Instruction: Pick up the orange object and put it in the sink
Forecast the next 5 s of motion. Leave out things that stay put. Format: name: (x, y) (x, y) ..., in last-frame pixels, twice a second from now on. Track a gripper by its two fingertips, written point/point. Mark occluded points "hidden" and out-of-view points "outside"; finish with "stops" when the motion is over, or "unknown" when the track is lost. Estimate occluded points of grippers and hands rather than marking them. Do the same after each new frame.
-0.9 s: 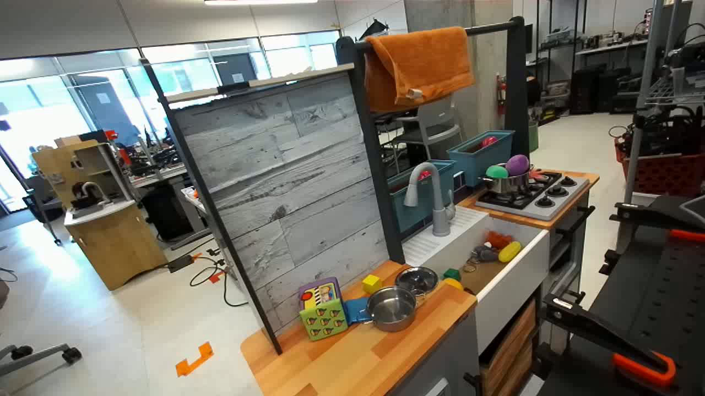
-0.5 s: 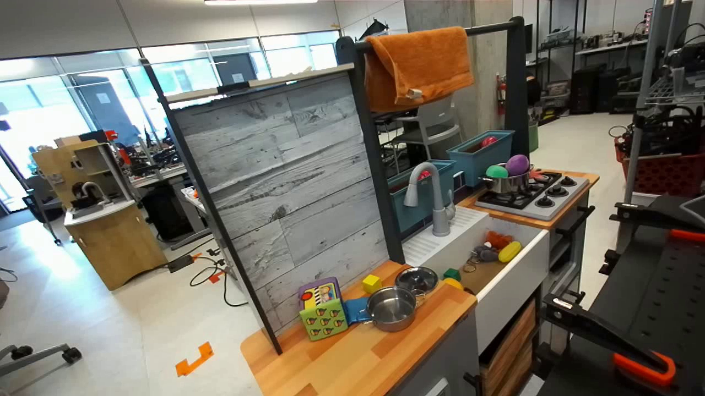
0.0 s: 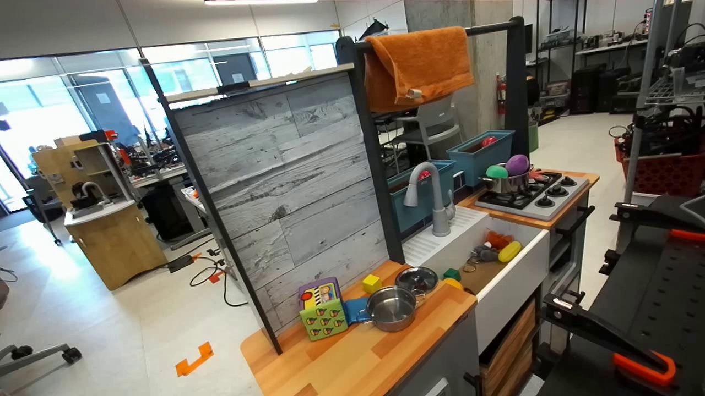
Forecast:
orange towel: (418, 68) (418, 68) (418, 68) (418, 68) (418, 68) (419, 68) (428, 64) (493, 150) (492, 175) (466, 167) (469, 161)
gripper: outside (506, 8)/outside (452, 39)/(422, 35) (410, 64)/(380, 67) (388, 72)/(366, 79) (396, 79)/(390, 81) (430, 92)/(430, 93) (515, 115)/(514, 116) (504, 127)/(503, 127) (459, 103)/(458, 103) (468, 107)/(467, 107)

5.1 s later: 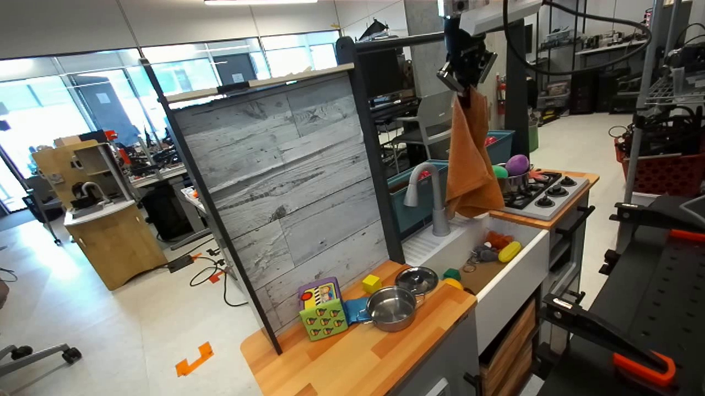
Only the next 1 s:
orange towel: (471, 161) (477, 232) (480, 254)
gripper: (468, 107)/(468, 108) (475, 105)/(466, 109) (484, 97)/(455, 108)

